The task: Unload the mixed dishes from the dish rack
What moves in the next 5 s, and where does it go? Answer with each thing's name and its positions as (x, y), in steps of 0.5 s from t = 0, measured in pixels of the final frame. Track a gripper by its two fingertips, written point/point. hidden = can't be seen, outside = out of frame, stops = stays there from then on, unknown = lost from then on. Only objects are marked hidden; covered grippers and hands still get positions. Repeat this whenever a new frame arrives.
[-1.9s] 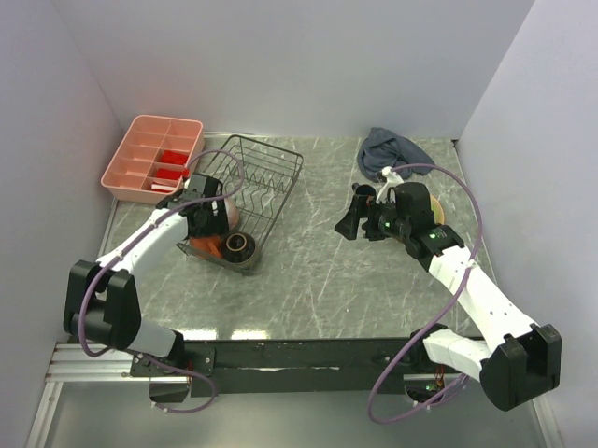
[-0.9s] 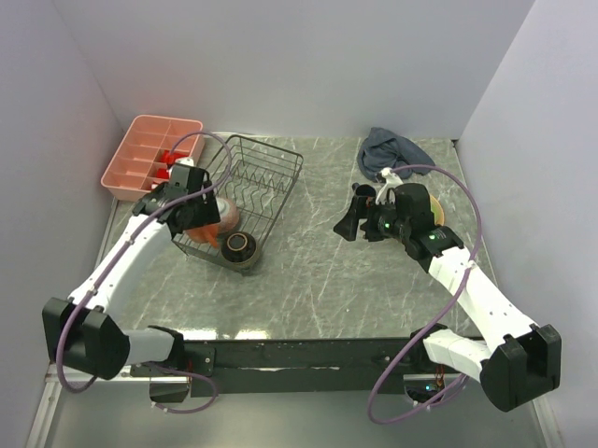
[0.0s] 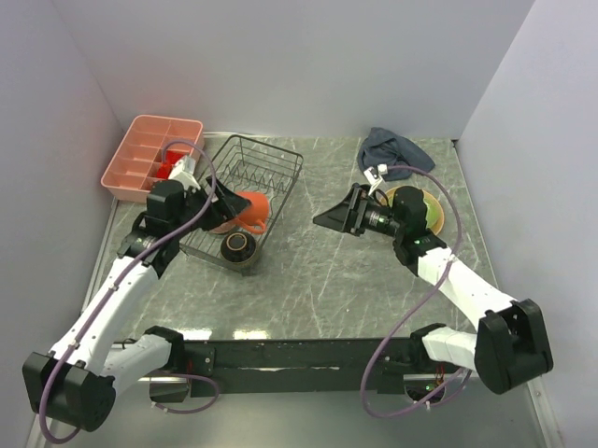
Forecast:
orange mug: (250, 210) (265, 215) (279, 219) (295, 214) (315, 202) (334, 192) (337, 194) stops
robot's left gripper: (229, 211)/(248, 201) (256, 216)/(269, 207) (269, 220)/(279, 212) (259, 222)/(273, 216) (201, 215)/(232, 211) (181, 229)/(216, 225) (175, 225)/(210, 221) (178, 224)/(212, 220) (183, 225)/(216, 222) (196, 224)/(228, 219) (202, 228)/(225, 206)
robot's right gripper: (314, 219)/(324, 222) (299, 214)/(302, 218) (289, 217)/(288, 219) (285, 220)/(285, 220) (301, 209)/(302, 209) (330, 190)/(332, 190) (329, 190)/(330, 190) (328, 200)/(331, 199) (319, 195)/(343, 185) (329, 198)/(360, 189) (333, 224)/(362, 215)

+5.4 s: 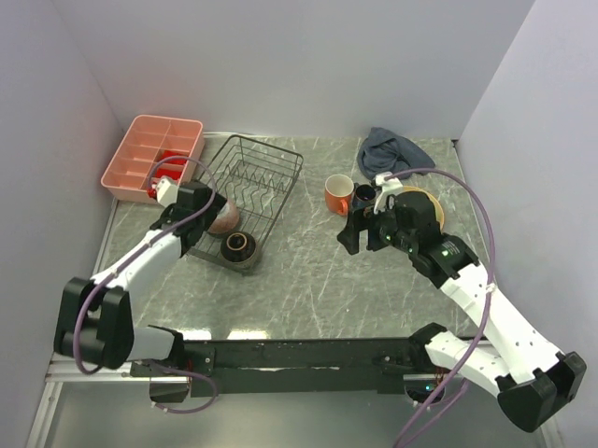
pink patterned bowl: (221, 216) (221, 216) (223, 215) (223, 215) (224, 214) (224, 214) (223, 213) (220, 207) (215, 207) (226, 205) (252, 201)
robot's left gripper: (202, 224)/(220, 199) (208, 227)/(221, 201) (209, 231)/(219, 204) (210, 232)/(218, 204) (213, 230)/(221, 203) (215, 230)/(221, 202) (213, 226)/(217, 205) (208, 221)/(214, 201) (200, 223)/(211, 205) (193, 210)/(214, 200) (221, 193)/(245, 202)

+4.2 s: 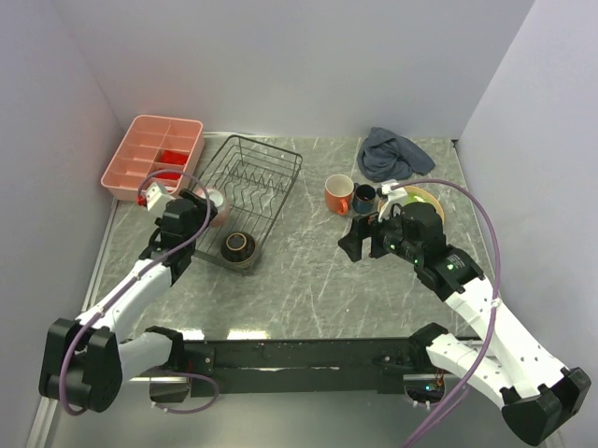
pink patterned bowl: (212, 207) (238, 203) (263, 199) (300, 222) (318, 248) (327, 262) (330, 264) (338, 257) (351, 241) (362, 235) (362, 233)
robot's left gripper: (195, 218)/(210, 201) (200, 201)/(224, 200) (242, 197)/(264, 213) (287, 218)/(302, 241) (310, 239)/(319, 265) (316, 249)/(323, 276) (316, 254)/(322, 280) (309, 247)/(321, 280) (272, 237)/(300, 261) (226, 234)/(261, 239) (226, 237)/(260, 241)
robot's right gripper: (340, 241)/(367, 230) (338, 239)/(366, 229) (340, 225)/(369, 216) (331, 229)/(357, 215) (319, 247)/(336, 226) (320, 266)/(328, 249) (321, 268)/(322, 265) (323, 266)/(323, 266) (338, 241)/(338, 241) (347, 232)/(348, 232) (344, 229)/(348, 228)

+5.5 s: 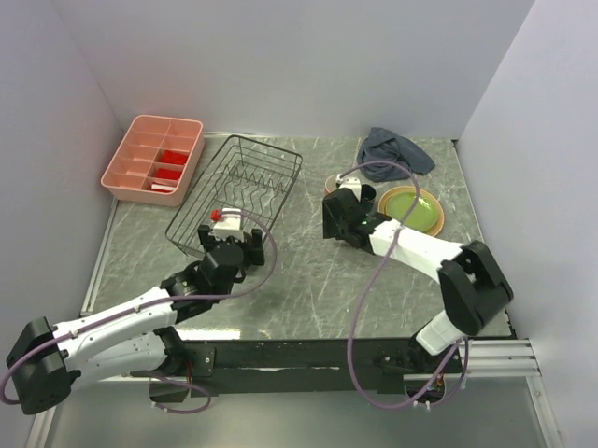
dark bowl with beige interior: (239, 248) (239, 248) (238, 248) (228, 239) (217, 229) (216, 226) (218, 225) (221, 223) (224, 220) stops
robot's left gripper: (225, 234)/(259, 237) (222, 226)/(255, 219) (222, 249)/(254, 242) (220, 243)/(251, 237) (200, 228)/(230, 222) (195, 214)/(226, 211) (203, 212)/(234, 221) (194, 219)/(226, 214) (213, 211)/(242, 203) (200, 223)/(220, 201) (204, 230)/(219, 205)
robot's right gripper: (330, 228)/(351, 226) (334, 219)/(366, 219) (343, 233)/(375, 234) (343, 235)/(375, 234) (343, 235)/(375, 234) (343, 237)/(375, 235) (342, 239)/(374, 237) (342, 242)/(373, 239) (344, 243)/(376, 239) stops

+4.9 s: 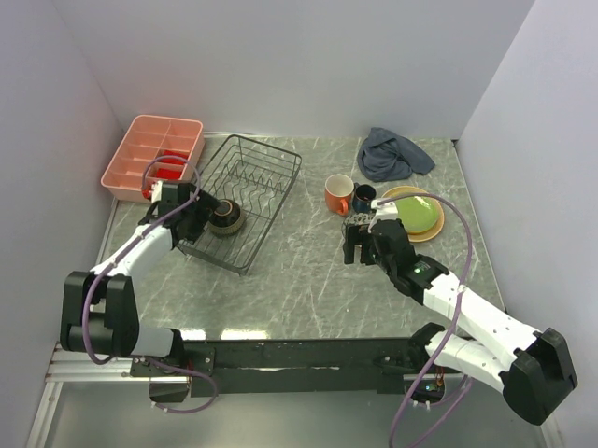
dark bowl with beige interior: (226, 218) (225, 218) (225, 218) (225, 217) (224, 217) (215, 211) (212, 207) (213, 203) (238, 201) (276, 222) (304, 241)
robot's left gripper: (203, 229)/(219, 204) (206, 236)/(218, 209) (208, 235)/(216, 207) (210, 232)/(217, 205) (210, 232)/(216, 207) (203, 225)/(209, 205) (196, 226)/(207, 208) (191, 209)/(210, 199) (216, 196)/(239, 203) (257, 209)/(274, 231) (295, 228)/(302, 255)
robot's right gripper: (345, 246)/(376, 242) (347, 246)/(377, 242) (347, 245)/(378, 242) (348, 244)/(379, 240) (348, 243)/(379, 240) (347, 243)/(378, 240) (346, 244)/(376, 240) (342, 235)/(372, 230) (335, 236)/(364, 228) (330, 234)/(356, 221) (321, 233)/(339, 216)

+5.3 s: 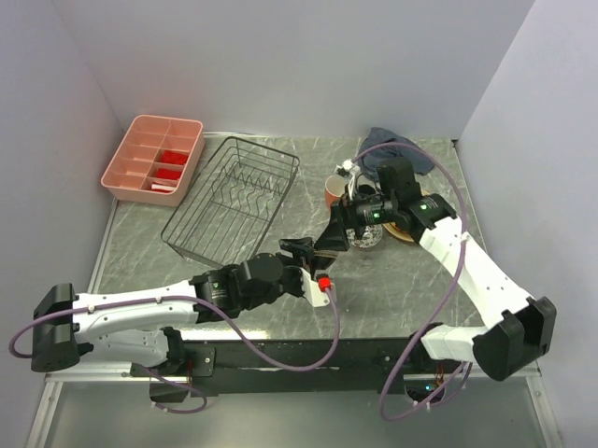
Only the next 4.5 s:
dark bowl with beige interior: (319, 256) (324, 259) (329, 260) (337, 249) (357, 226) (363, 227) stops
robot's left gripper: (311, 240)/(315, 267) (315, 244)/(318, 270) (317, 247)/(319, 273) (296, 228)/(310, 261) (226, 204)/(259, 216) (194, 213)/(226, 209) (190, 221)/(222, 217) (191, 221)/(223, 216) (177, 208)/(210, 197) (117, 220)/(150, 198)
robot's right gripper: (315, 245)/(326, 229) (319, 261)/(323, 249) (318, 262)/(318, 262) (322, 257)/(322, 256) (341, 226)/(342, 225) (348, 217)/(351, 217) (344, 226)/(351, 225) (328, 214)/(357, 212) (372, 186)/(404, 191) (436, 205)/(473, 218)

